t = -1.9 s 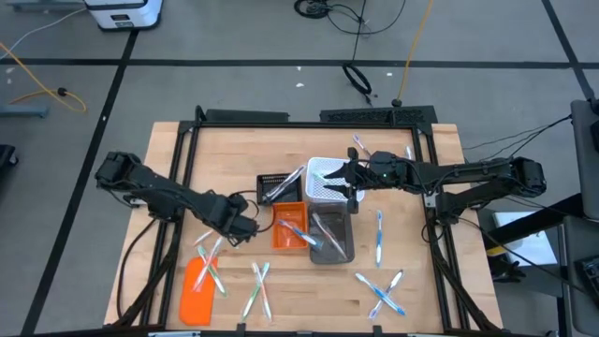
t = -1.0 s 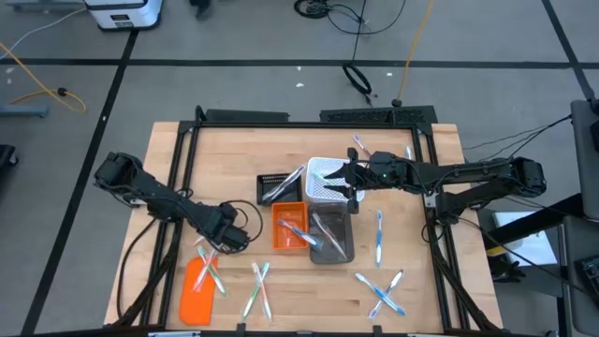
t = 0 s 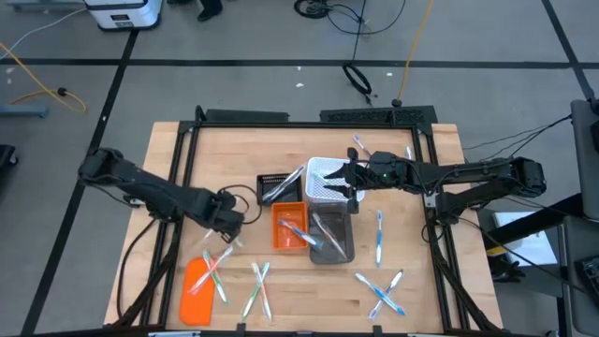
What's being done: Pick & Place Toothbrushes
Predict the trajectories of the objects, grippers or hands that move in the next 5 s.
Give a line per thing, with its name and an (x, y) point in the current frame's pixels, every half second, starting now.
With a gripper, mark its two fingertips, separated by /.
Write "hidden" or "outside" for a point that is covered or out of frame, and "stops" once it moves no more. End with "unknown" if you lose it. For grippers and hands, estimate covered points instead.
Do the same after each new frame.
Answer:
red and white toothbrush: (223, 216) (235, 200) (258, 195) (279, 191) (295, 191) (303, 192) (311, 193) (316, 194) (320, 199) (329, 213) (336, 224)
robot's left gripper: (218, 221)/(218, 221) (239, 199)/(239, 199) (268, 191)/(268, 191) (285, 183)/(285, 183) (310, 186)/(310, 186) (316, 186)/(316, 187) (317, 188)/(317, 188) (316, 189)/(316, 190) (314, 183)/(315, 189) (309, 181)/(311, 192) (305, 189)/(308, 200)
robot's right gripper: (324, 185)/(324, 178) (324, 185)/(324, 178) (323, 185)/(324, 178) (322, 184)/(322, 177) (321, 189)/(320, 182) (320, 190)/(320, 182) (316, 192)/(316, 183) (313, 189)/(313, 188) (316, 189)/(316, 187) (325, 202)/(325, 201) (332, 225)/(331, 225)

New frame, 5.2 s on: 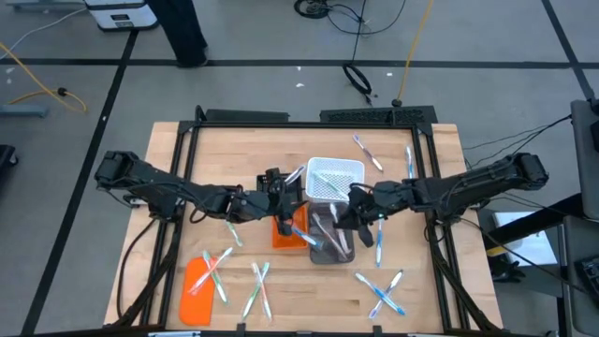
robot's right gripper: (334, 226)/(334, 225) (332, 229)/(332, 229) (334, 233)/(335, 230) (333, 235)/(333, 227) (339, 223)/(339, 215) (357, 193)/(359, 187) (368, 167)/(373, 162) (374, 166)/(380, 162) (376, 165)/(381, 161) (375, 167)/(380, 164) (379, 164)/(379, 164)

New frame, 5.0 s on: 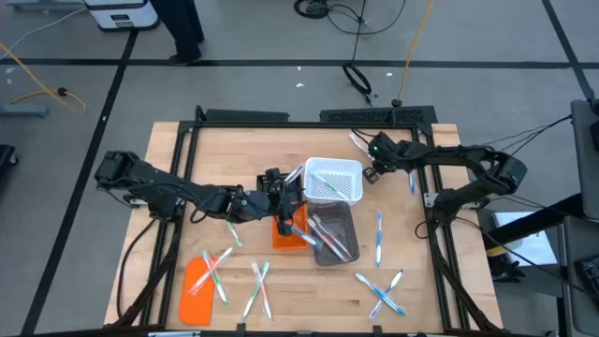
purple and white toothbrush: (366, 152) (362, 141) (346, 142) (335, 163) (328, 178) (320, 180) (313, 181) (294, 181) (275, 181) stops
robot's left gripper: (305, 189)/(307, 200) (305, 184)/(308, 195) (309, 179)/(313, 189) (316, 175)/(319, 186) (318, 173)/(321, 184) (319, 172)/(322, 183) (321, 180)/(322, 183) (321, 183)/(321, 183) (285, 176)/(286, 176) (269, 182)/(269, 182) (276, 184)/(276, 184)
robot's right gripper: (379, 164)/(379, 164) (375, 155)/(376, 155) (358, 158)/(358, 158) (344, 177)/(344, 176) (333, 188)/(333, 187) (327, 189)/(327, 188) (326, 190)/(326, 189) stops

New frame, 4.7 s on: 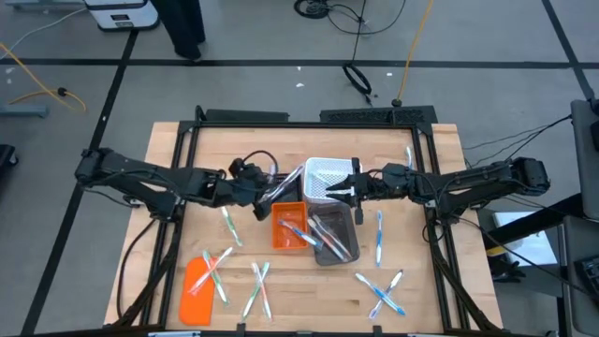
purple and white toothbrush: (270, 183) (273, 183) (277, 183) (280, 183) stops
robot's left gripper: (272, 183)/(272, 183) (277, 182)/(277, 182) (279, 182)/(279, 182) (280, 182)/(282, 185) (279, 179)/(283, 186) (253, 202)/(258, 209) (226, 215)/(233, 220) (219, 225)/(228, 226) (223, 227)/(231, 228) (227, 228)/(235, 228) (230, 227)/(231, 227)

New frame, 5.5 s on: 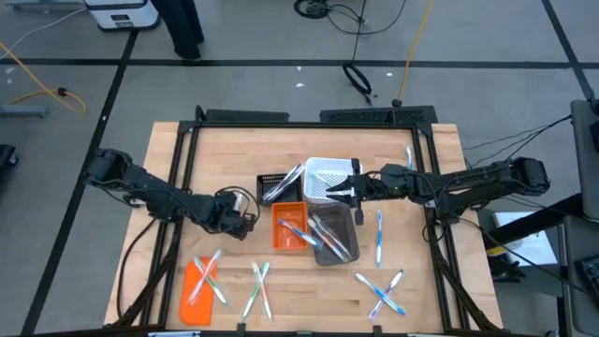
green and white toothbrush: (235, 216) (257, 200) (282, 186) (297, 181) (313, 181) (323, 182) (324, 182) (325, 181) (326, 174) (330, 172) (336, 175)
robot's left gripper: (237, 219)/(237, 219) (253, 205)/(253, 205) (278, 196)/(278, 196) (293, 186)/(293, 186) (311, 188)/(311, 188) (318, 186)/(318, 186) (319, 186)/(319, 186) (318, 185)/(319, 186) (314, 181)/(316, 188) (305, 185)/(308, 193) (305, 185)/(307, 193)
robot's right gripper: (327, 195)/(327, 191) (327, 196)/(327, 192) (327, 195)/(327, 191) (326, 193)/(326, 188) (325, 191)/(325, 186) (320, 191)/(320, 179) (319, 182)/(319, 180) (319, 180)/(319, 179) (322, 172)/(323, 172) (327, 162)/(327, 161) (330, 166)/(330, 165)

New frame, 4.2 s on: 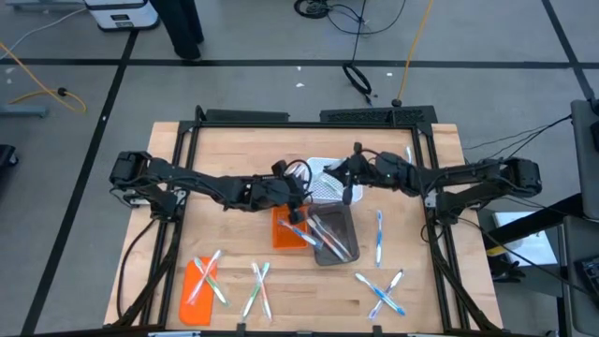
green and white toothbrush: (327, 170) (332, 173) (338, 176) (339, 178) (339, 186) stops
robot's right gripper: (324, 168)/(324, 168) (327, 163)/(327, 162) (333, 168)/(333, 167) (333, 170)/(334, 167) (333, 171)/(337, 162) (355, 163)/(360, 157) (384, 162)/(391, 158) (393, 165)/(400, 162) (403, 164)/(411, 162) (407, 167)/(415, 165) (408, 171)/(413, 170)

